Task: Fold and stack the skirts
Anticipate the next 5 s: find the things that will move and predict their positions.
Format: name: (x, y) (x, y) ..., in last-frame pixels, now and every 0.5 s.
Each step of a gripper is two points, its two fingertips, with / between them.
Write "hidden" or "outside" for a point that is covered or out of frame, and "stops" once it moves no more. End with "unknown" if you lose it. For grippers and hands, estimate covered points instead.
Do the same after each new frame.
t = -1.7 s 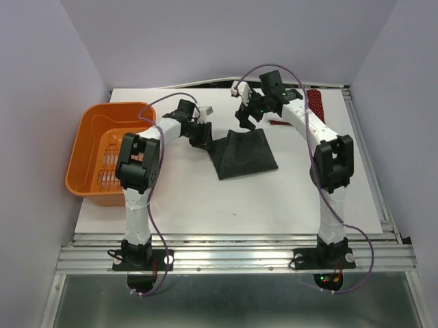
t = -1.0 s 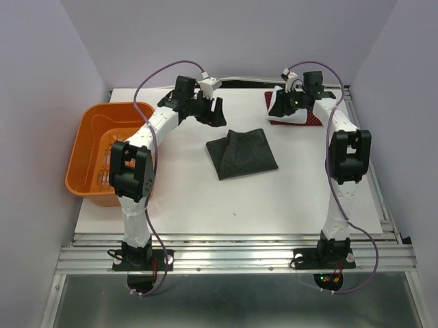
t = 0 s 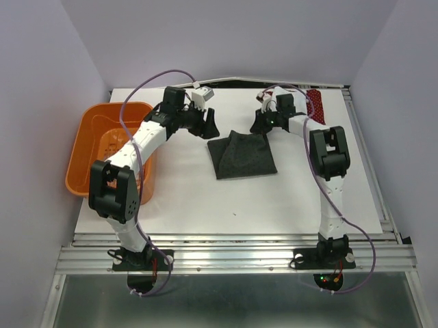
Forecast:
dark grey dotted skirt: (242, 156) (230, 173) (220, 187) stops
robot's left gripper: (210, 129)/(220, 134) (208, 156)/(214, 161) (214, 151)/(218, 156) (227, 174)/(232, 187) (238, 176)/(232, 185) (243, 173)/(238, 178) (239, 178)/(234, 181) (234, 179)/(232, 180) (234, 176)/(234, 176) (243, 166)/(243, 166) (248, 172)/(248, 172)
robot's right gripper: (251, 131)/(251, 131) (259, 169)/(259, 169) (251, 185)/(251, 185) (249, 176)/(249, 176) (243, 176)/(244, 177) stops

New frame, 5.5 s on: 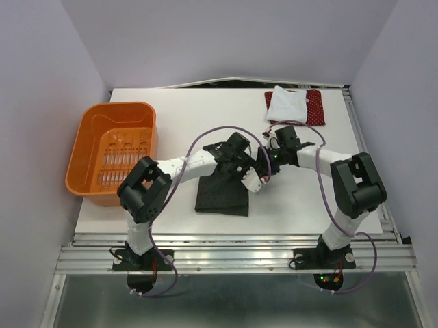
dark grey dotted skirt: (223, 185) (223, 185) (223, 185) (232, 171) (235, 165) (238, 160) (240, 156) (241, 155) (242, 155) (242, 159) (241, 163)
robot's left gripper: (251, 162)/(245, 171) (225, 121)/(229, 139) (229, 166)/(235, 169) (219, 169)/(225, 167) (232, 140)/(238, 142) (233, 137)/(240, 140) (226, 139)/(232, 142) (226, 143)/(229, 143) (224, 143)/(227, 143) (220, 153)/(224, 151) (221, 156)/(224, 154)
robot's right gripper: (250, 175)/(255, 175) (246, 148)/(257, 145) (228, 186)/(234, 193) (237, 164)/(247, 167) (242, 139)/(252, 135) (266, 149)/(281, 154) (263, 158)/(276, 169) (259, 151)/(269, 163) (263, 153)/(272, 167) (263, 156)/(270, 171) (262, 166)/(268, 181)

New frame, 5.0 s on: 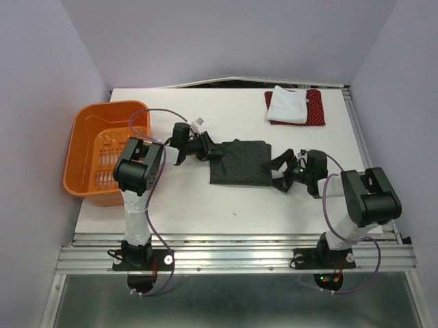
dark grey dotted skirt: (241, 163) (241, 162) (242, 162) (243, 159) (240, 155) (237, 135) (241, 112) (258, 98) (274, 89) (283, 90) (293, 95)
folded white skirt: (287, 106) (287, 106) (287, 106) (287, 106) (287, 106) (287, 106) (287, 106) (287, 106) (288, 106) (291, 107) (296, 108)
robot's left gripper: (221, 156)/(224, 154) (222, 157)/(224, 155) (223, 158)/(225, 155) (226, 158)/(228, 156) (224, 156)/(231, 152) (189, 134)/(203, 133) (187, 135)/(204, 137) stops
robot's right gripper: (262, 166)/(268, 181) (264, 172)/(269, 188) (259, 160)/(265, 174) (257, 156)/(265, 164) (259, 158)/(260, 159) (254, 131)/(255, 131) (257, 110)/(258, 110) (270, 94)/(272, 94) (284, 85)/(286, 85) (296, 87)/(297, 87) (309, 95)/(310, 96)

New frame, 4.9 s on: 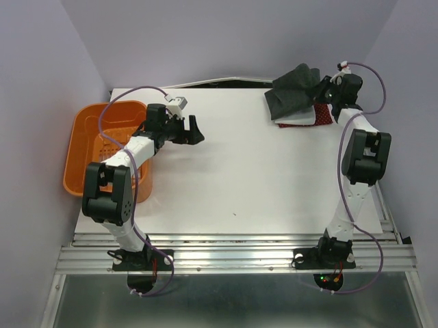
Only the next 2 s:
dark grey dotted skirt: (293, 93) (296, 101) stops
robot's left gripper: (188, 136)/(204, 138) (188, 136)/(204, 138) (184, 134)/(201, 137) (177, 122)/(195, 128) (179, 122)/(197, 127)
robot's right gripper: (308, 91)/(309, 91) (310, 104)/(315, 108) (314, 101)/(330, 108) (317, 83)/(324, 83) (296, 92)/(301, 93)

